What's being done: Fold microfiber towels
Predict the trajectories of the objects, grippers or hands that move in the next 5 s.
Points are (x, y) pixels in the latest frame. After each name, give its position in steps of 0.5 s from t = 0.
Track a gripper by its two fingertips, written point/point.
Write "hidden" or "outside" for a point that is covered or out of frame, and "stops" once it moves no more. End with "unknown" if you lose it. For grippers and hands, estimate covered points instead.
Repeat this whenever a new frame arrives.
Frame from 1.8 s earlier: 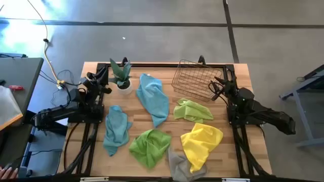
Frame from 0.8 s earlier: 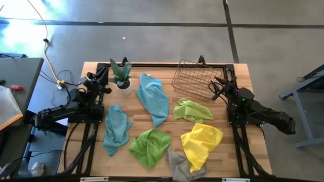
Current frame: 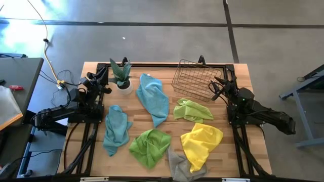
robot's left gripper: (106, 68)/(108, 69) (106, 68)/(108, 69) (106, 68)/(108, 69) (106, 68)/(108, 69) (106, 68)/(108, 69) (106, 68)/(108, 69) (106, 68)/(108, 69) (107, 68)/(108, 69) (112, 73)/(113, 75) (120, 79)/(121, 82) (135, 88)/(135, 91)
robot's right gripper: (211, 80)/(214, 77) (211, 80)/(214, 77) (211, 80)/(214, 77) (211, 80)/(214, 77) (211, 80)/(214, 77) (210, 81)/(212, 79) (205, 92)/(206, 88) (204, 98)/(204, 94) (205, 101)/(204, 97) (205, 98)/(204, 94) (199, 100)/(199, 96)

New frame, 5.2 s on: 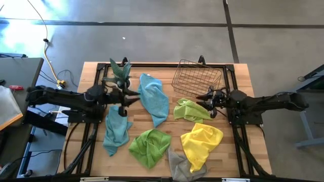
light blue towel: (153, 99) (153, 99) (153, 99) (153, 99) (153, 99) (153, 97) (153, 93) (155, 93) (159, 92) (158, 86) (157, 87)
robot's left gripper: (142, 96)/(142, 99) (150, 114)/(150, 118) (147, 130)/(146, 133) (142, 139)/(140, 142) (142, 138)/(140, 142) (143, 136)/(141, 140) (145, 129)/(144, 133) (147, 107)/(149, 110) (152, 94)/(153, 97) (153, 85)/(155, 88) (156, 80)/(160, 86)
robot's right gripper: (195, 103)/(195, 98) (183, 115)/(182, 110) (168, 122)/(167, 117) (157, 127)/(156, 122) (157, 123)/(156, 119) (157, 119)/(157, 117) (157, 110)/(157, 110) (160, 92)/(160, 92) (159, 74)/(159, 74) (156, 73)/(156, 73) (155, 72)/(155, 72)

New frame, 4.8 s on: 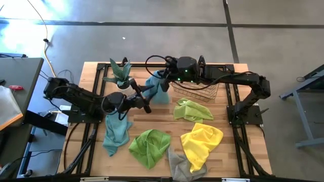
robot's left gripper: (155, 86)/(158, 91) (161, 74)/(166, 80) (155, 68)/(160, 73) (152, 70)/(157, 75) (152, 74)/(158, 79) (152, 75)/(158, 80) (151, 74)/(157, 78) (150, 80)/(155, 85) (146, 86)/(151, 89) (147, 88)/(149, 89) (153, 95)/(153, 95)
robot's right gripper: (155, 72)/(155, 72) (155, 71)/(155, 71) (156, 74)/(156, 74) (156, 75)/(156, 75) (158, 77)/(158, 77) (160, 73)/(160, 73) (159, 75)/(159, 75) (160, 74)/(160, 74) (160, 74)/(160, 74) (159, 74)/(159, 74) (161, 82)/(161, 82)

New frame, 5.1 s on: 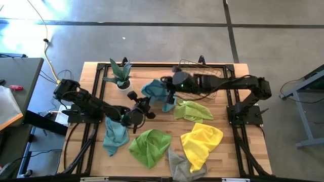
light blue towel: (159, 95) (156, 99) (153, 95) (153, 99) (153, 104) (153, 103) (152, 92) (150, 78) (146, 84) (150, 102) (151, 110)
robot's left gripper: (151, 94)/(151, 94) (147, 96)/(147, 96) (140, 85)/(140, 85) (135, 70)/(135, 70) (141, 104)/(141, 104) (143, 115)/(143, 115) (140, 85)/(140, 85) (132, 64)/(132, 64) (139, 88)/(139, 88) (136, 115)/(136, 115) (143, 131)/(143, 131)
robot's right gripper: (161, 85)/(161, 85) (163, 94)/(163, 94) (165, 85)/(165, 85) (165, 72)/(165, 72) (167, 100)/(167, 100) (167, 111)/(167, 111) (165, 82)/(165, 82) (165, 62)/(165, 62) (165, 86)/(165, 86) (171, 109)/(171, 109) (171, 114)/(171, 114)

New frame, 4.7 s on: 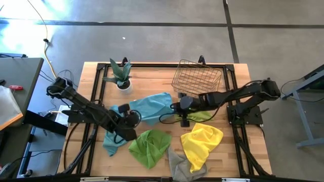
robot's left gripper: (137, 122)/(137, 122) (143, 131)/(143, 131) (141, 135)/(141, 135) (141, 125)/(141, 125) (137, 110)/(137, 110) (138, 109)/(138, 109) (138, 103)/(138, 105) (139, 109)/(140, 112) (136, 114)/(137, 117) (137, 118)/(138, 121) (137, 120)/(138, 123)
robot's right gripper: (172, 113)/(172, 113) (170, 114)/(170, 114) (173, 116)/(173, 116) (170, 111)/(170, 111) (168, 108)/(168, 108) (168, 108)/(168, 108) (168, 105)/(169, 101) (165, 106)/(167, 100) (165, 106)/(166, 100) (166, 106)/(166, 101) (165, 101)/(166, 96)

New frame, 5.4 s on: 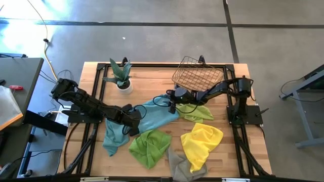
pale green towel: (193, 111) (193, 111) (193, 111) (194, 111) (195, 112) (200, 112) (209, 122) stops
yellow towel: (200, 145) (200, 145) (200, 145) (200, 145) (200, 145) (200, 145) (206, 149) stops
robot's left gripper: (137, 120)/(138, 123) (137, 119)/(138, 122) (137, 120)/(138, 123) (137, 120)/(138, 123) (143, 120)/(144, 124) (145, 119)/(145, 122) (142, 118)/(142, 121) (142, 114)/(142, 118) (134, 115)/(135, 118) (133, 120)/(134, 123) (140, 114)/(141, 117)
robot's right gripper: (163, 102)/(165, 97) (164, 102)/(165, 97) (165, 96)/(167, 92) (163, 93)/(166, 88) (172, 106)/(174, 101) (181, 113)/(183, 108) (196, 125)/(198, 121) (183, 116)/(186, 111) (168, 111)/(170, 107) (168, 113)/(171, 108) (173, 111)/(176, 106)

